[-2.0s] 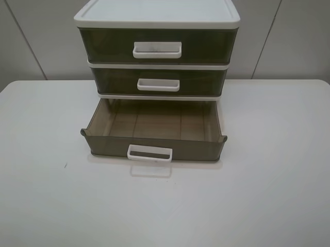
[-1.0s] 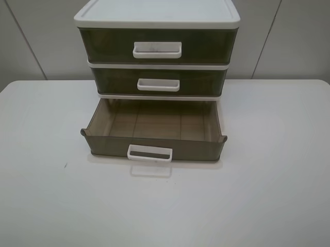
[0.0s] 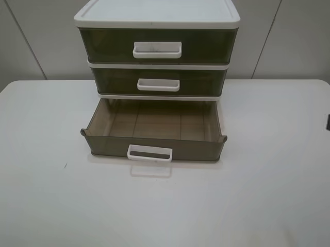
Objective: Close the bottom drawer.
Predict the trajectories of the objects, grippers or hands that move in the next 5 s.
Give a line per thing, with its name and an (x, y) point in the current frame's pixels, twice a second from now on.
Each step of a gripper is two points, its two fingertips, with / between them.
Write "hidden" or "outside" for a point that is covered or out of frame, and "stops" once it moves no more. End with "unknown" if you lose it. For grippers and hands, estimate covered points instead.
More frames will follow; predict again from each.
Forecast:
translucent olive drawer with white handle: (156, 127) (156, 127) (156, 127) (156, 127) (156, 126) (157, 126) (157, 125) (158, 122) (159, 118) (159, 114) (159, 111)
black robot gripper: outside outside outside (164, 143)/(167, 141) (162, 143)/(166, 141) (160, 144)/(164, 142) (159, 144)/(163, 142) (156, 139)/(160, 138) (154, 135)/(158, 134) (154, 130)/(158, 129) (154, 125)/(157, 124)

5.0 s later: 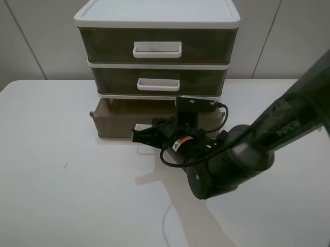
translucent olive drawer with white handle: (159, 111) (159, 107) (159, 104) (160, 100) stops
black robot gripper: (154, 125)/(157, 124) (154, 121)/(158, 120) (154, 117)/(158, 116) (162, 113)/(166, 112) (164, 113)/(168, 112) (174, 116)/(179, 114) (228, 99)/(248, 96) (282, 82)/(316, 78) outside outside outside

